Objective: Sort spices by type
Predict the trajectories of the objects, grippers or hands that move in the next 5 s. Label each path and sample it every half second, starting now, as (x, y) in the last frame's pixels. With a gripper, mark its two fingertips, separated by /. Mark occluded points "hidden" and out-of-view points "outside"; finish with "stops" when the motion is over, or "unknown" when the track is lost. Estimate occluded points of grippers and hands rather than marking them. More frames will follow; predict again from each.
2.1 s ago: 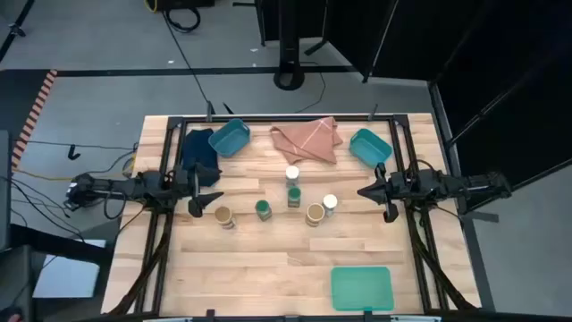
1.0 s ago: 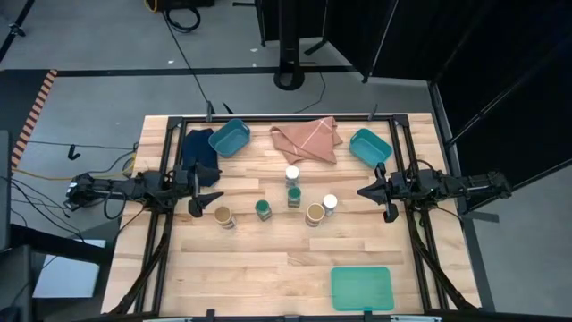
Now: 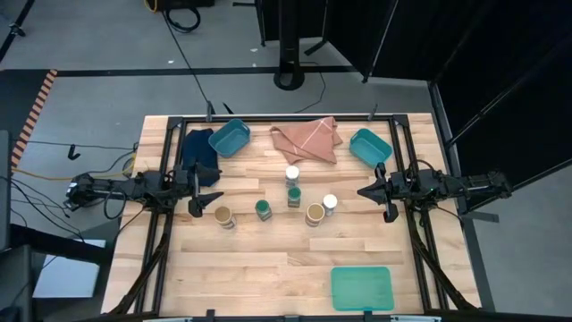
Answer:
robot's left gripper: (222, 173)/(223, 194) (222, 173)/(223, 194) (222, 172)/(222, 193) (216, 166)/(215, 186) (217, 167)/(213, 184) (205, 152)/(200, 167) (195, 146)/(185, 160) (187, 142)/(174, 154) (168, 132)/(150, 145) (188, 135)/(182, 150) (206, 140)/(205, 158)
robot's right gripper: (357, 193)/(357, 193) (357, 193)/(357, 193) (357, 193)/(357, 193) (357, 193)/(357, 193) (357, 190)/(357, 189) (367, 180)/(367, 180) (396, 162)/(396, 162) (412, 145)/(412, 144) (417, 134)/(417, 134) (383, 143)/(385, 134) (344, 168)/(350, 148)

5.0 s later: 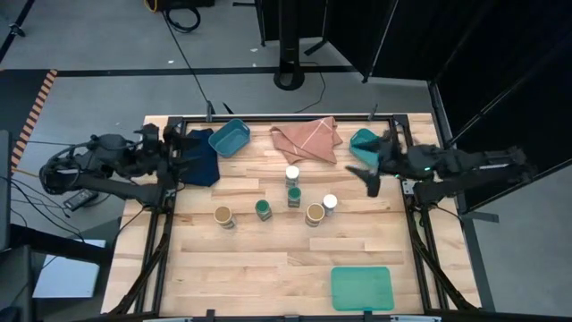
white-capped spice jar: (330, 205) (330, 205) (330, 205) (329, 204) (329, 201) (331, 194) (344, 177) (375, 146) (383, 142) (370, 138) (363, 138)
robot's left gripper: (206, 140)/(205, 158) (206, 141)/(206, 158) (207, 140)/(209, 157) (210, 139)/(213, 156) (213, 141)/(216, 158) (216, 143)/(220, 160) (218, 144)/(223, 161) (217, 143)/(223, 159) (216, 140)/(222, 156) stops
robot's right gripper: (344, 168)/(350, 148) (326, 204)/(330, 186) (327, 209)/(332, 192) (323, 209)/(330, 193) (321, 206)/(327, 192) (321, 202)/(326, 194) (331, 173)/(337, 166) (366, 143)/(375, 140) (378, 139)/(388, 139) (362, 135)/(372, 133) (362, 132)/(372, 132)

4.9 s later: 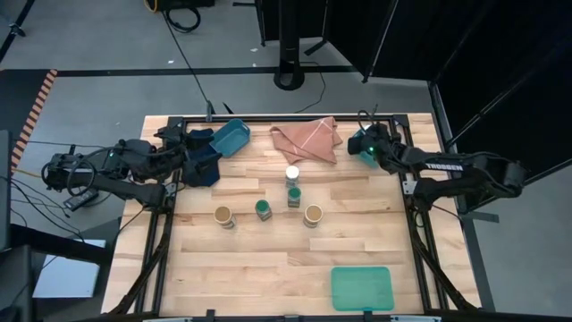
robot's right gripper: (361, 133)/(370, 132) (362, 134)/(372, 134) (360, 133)/(370, 133) (354, 133)/(366, 132) (349, 111)/(364, 105) (304, 147)/(311, 130) (283, 167)/(286, 149) (285, 176)/(288, 159) (286, 183)/(289, 167) (288, 178)/(290, 167) (288, 177)/(290, 168)

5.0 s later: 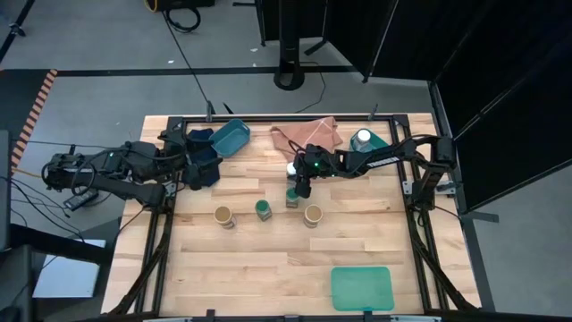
white-capped spice jar: (293, 173) (295, 159) (301, 143) (313, 137) (326, 142) (343, 145) (364, 141) (382, 141) (386, 144) (383, 144) (380, 147)
robot's right gripper: (288, 177)/(290, 168) (288, 163)/(291, 154) (294, 141)/(300, 133) (307, 134)/(315, 127) (315, 145)/(323, 139) (338, 147)/(347, 141) (360, 142)/(370, 137) (376, 139)/(386, 135) (379, 144)/(389, 141) (377, 143)/(387, 141) (373, 147)/(382, 144)

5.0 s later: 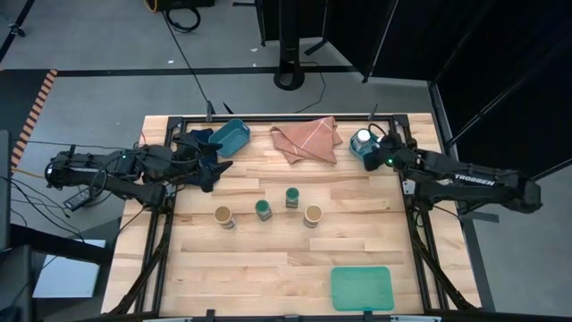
robot's right gripper: (373, 147)/(382, 144) (369, 149)/(378, 145) (369, 147)/(378, 143) (370, 146)/(379, 142) (367, 145)/(376, 141) (366, 147)/(375, 144) (365, 148)/(375, 144) (365, 150)/(377, 145) (361, 152)/(375, 145) (362, 145)/(376, 138) (359, 123)/(372, 114)

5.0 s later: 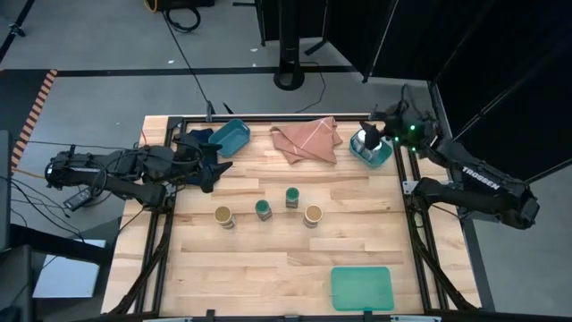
robot's right gripper: (359, 123)/(372, 114) (345, 141)/(348, 128) (324, 165)/(327, 150) (308, 190)/(310, 171) (304, 217)/(303, 196) (305, 221)/(306, 201) (304, 226)/(307, 207) (304, 221)/(306, 206) (300, 220)/(303, 205) (300, 225)/(302, 208) (309, 235)/(311, 217)

